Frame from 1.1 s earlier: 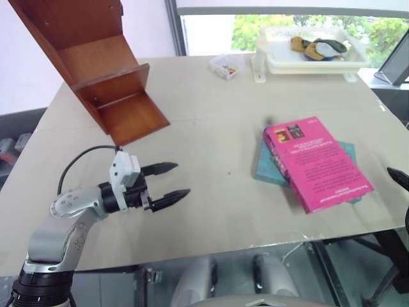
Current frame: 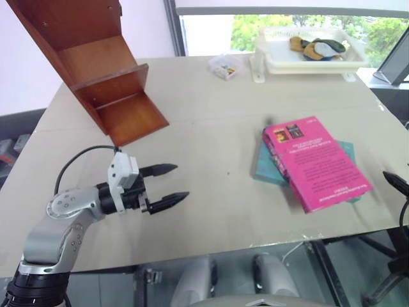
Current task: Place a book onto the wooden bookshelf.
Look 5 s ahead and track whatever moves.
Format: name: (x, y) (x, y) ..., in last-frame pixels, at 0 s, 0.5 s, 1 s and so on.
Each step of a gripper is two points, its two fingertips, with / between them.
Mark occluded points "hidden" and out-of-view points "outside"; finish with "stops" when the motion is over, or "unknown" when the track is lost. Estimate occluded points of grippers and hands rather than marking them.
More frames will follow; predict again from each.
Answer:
pink book: (313, 162) (283, 157) (245, 151) (238, 150) (238, 150) (243, 149) (248, 148) (243, 128) (237, 102) (231, 75) (170, 60)
teal book: (304, 168) (281, 161) (251, 152) (245, 150) (245, 150) (248, 150) (251, 150) (251, 150) (251, 150) (251, 150) (248, 149)
left gripper: (178, 166)/(189, 193) (179, 165)/(189, 192) (179, 162)/(189, 190) (188, 155)/(195, 169) (204, 150)/(207, 141) (213, 158)/(217, 149) (223, 166)/(228, 157) (211, 141)/(217, 140) (197, 111)/(202, 117) (182, 81)/(188, 94) (129, 58)/(135, 73)
right gripper: (407, 164)/(383, 171) (351, 170)/(331, 181) (287, 176)/(272, 193) (302, 162)/(288, 181) (328, 139)/(314, 161) (328, 153)/(321, 184) (328, 168)/(329, 207) (331, 156)/(333, 192) (334, 141)/(338, 174) (337, 127)/(343, 157) (330, 118)/(336, 145)

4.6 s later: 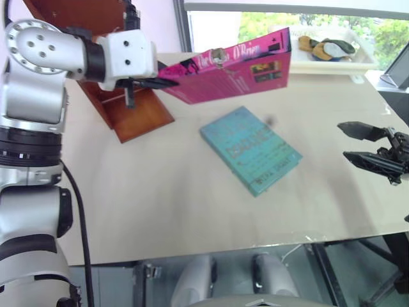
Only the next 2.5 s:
pink book: (222, 68) (157, 58) (117, 53) (115, 56) (115, 59) (111, 59)
left gripper: (174, 69)/(180, 84) (118, 55)/(123, 71) (87, 47)/(92, 63) (87, 45)/(91, 69) (65, 41)/(66, 78) (20, 39)/(13, 77)
right gripper: (337, 125)/(343, 153) (328, 117)/(334, 143) (323, 107)/(329, 131) (323, 101)/(330, 123) (324, 101)/(331, 122) (327, 96)/(335, 118)

